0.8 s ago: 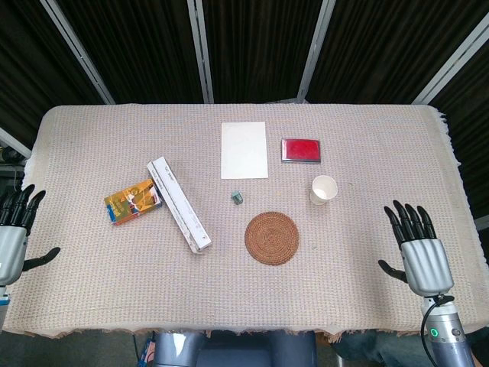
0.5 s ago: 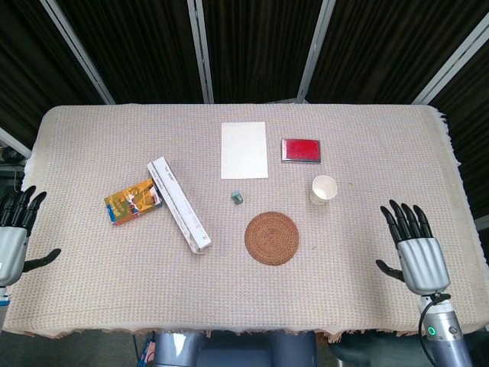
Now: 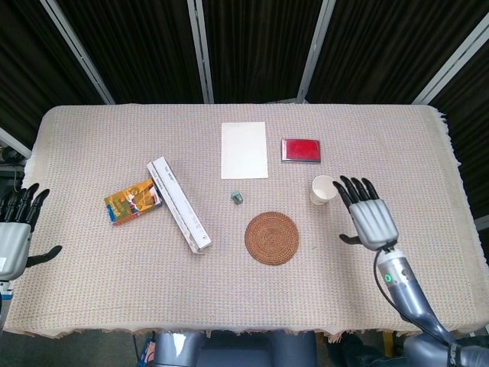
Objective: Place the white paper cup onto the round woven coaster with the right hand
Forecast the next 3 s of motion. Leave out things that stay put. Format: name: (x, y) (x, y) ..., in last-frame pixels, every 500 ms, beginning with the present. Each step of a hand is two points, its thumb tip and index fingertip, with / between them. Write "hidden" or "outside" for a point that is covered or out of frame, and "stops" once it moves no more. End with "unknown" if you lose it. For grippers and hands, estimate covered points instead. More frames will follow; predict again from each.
white paper cup: (323, 190) (323, 190) (324, 191) (310, 192) (288, 215) (271, 233) (274, 230)
right robot hand: (341, 236)/(334, 183) (322, 210)/(317, 163) (324, 201)/(320, 171) (313, 202)/(306, 173) (293, 225)/(281, 197) (280, 245)/(261, 213) (289, 252)/(262, 205)

